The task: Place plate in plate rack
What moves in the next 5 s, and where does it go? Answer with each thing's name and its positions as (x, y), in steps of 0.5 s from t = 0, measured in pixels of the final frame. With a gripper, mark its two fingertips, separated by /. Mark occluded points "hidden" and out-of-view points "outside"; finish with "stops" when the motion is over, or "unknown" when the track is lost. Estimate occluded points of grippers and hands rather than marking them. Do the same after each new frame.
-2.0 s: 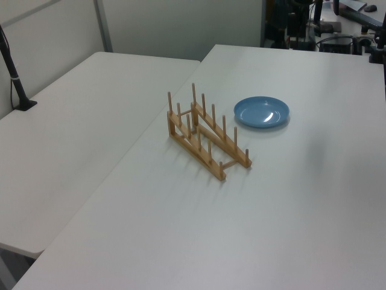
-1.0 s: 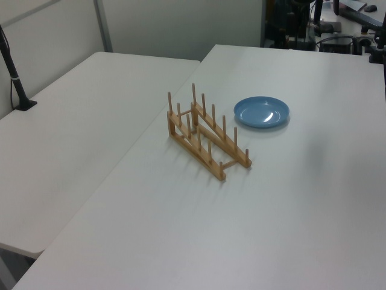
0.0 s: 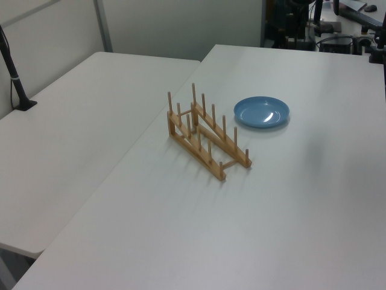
gripper: (300, 39)/(292, 49) (292, 47)/(283, 57) (274, 66)/(266, 76) (269, 85)/(263, 95) (269, 92)/(264, 101) (266, 97)/(263, 104) (265, 96)/(262, 102) (265, 96)/(263, 101) (265, 97)/(263, 101) (263, 98)/(263, 99) (264, 94)/(263, 95)

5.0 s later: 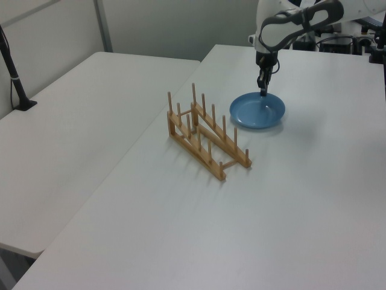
blue plate: (258, 111) (255, 97) (252, 73) (248, 46) (232, 38) (231, 41) (230, 53) (227, 64) (218, 76) (214, 83) (213, 93)
gripper: (263, 94)/(263, 95) (263, 81)/(263, 81) (260, 58)/(260, 58) (252, 24)/(252, 24) (230, 9)/(230, 10) (224, 8)/(224, 10) (220, 19)/(221, 20) (216, 28)/(217, 30) (207, 43)/(207, 44) (202, 48)/(202, 50) (202, 59)/(202, 60)

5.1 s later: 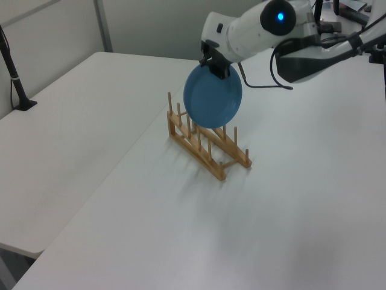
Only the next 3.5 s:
blue plate: (213, 95) (216, 107) (218, 112) (218, 125) stops
gripper: (202, 61)/(203, 63) (206, 73)/(206, 74) (208, 80)/(209, 82) (206, 77)/(213, 95) (207, 67)/(214, 99) (226, 68)/(221, 93) (266, 54)/(253, 68) (281, 47)/(266, 59)

